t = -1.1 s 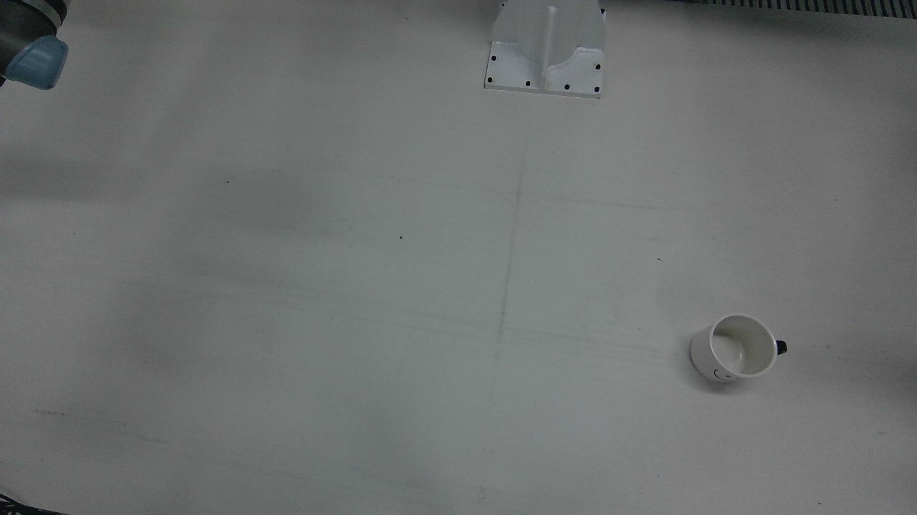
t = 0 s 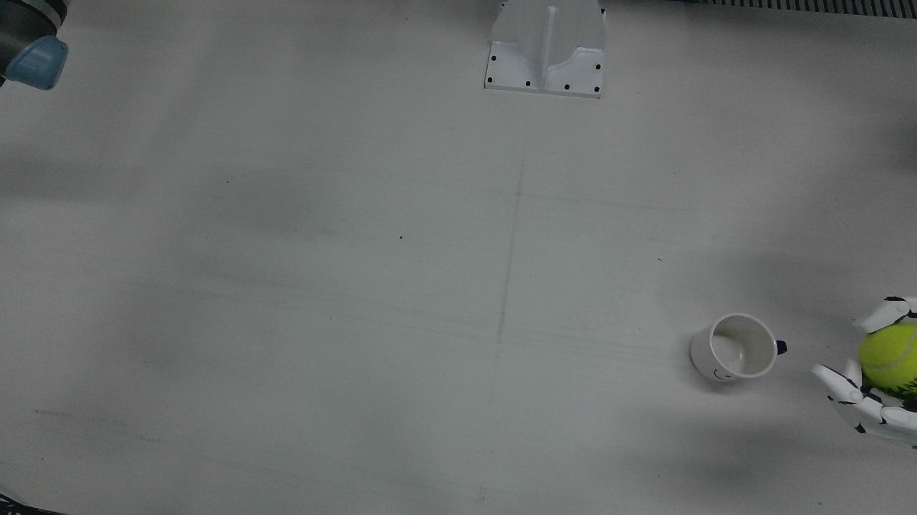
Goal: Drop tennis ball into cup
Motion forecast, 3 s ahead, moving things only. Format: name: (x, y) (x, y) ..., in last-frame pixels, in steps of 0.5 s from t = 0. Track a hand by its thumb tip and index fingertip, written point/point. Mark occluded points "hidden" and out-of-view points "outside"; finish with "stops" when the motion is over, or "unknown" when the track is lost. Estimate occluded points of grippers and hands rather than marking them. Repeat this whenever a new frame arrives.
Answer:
yellow tennis ball: (897, 359) (858, 340) (818, 321) (775, 328) (736, 349) stops
white five-fingered robot hand: (855, 325)/(814, 369) (819, 305)/(783, 388) (783, 285)/(753, 406) (769, 270)/(742, 415) (769, 259)/(744, 418) outside outside

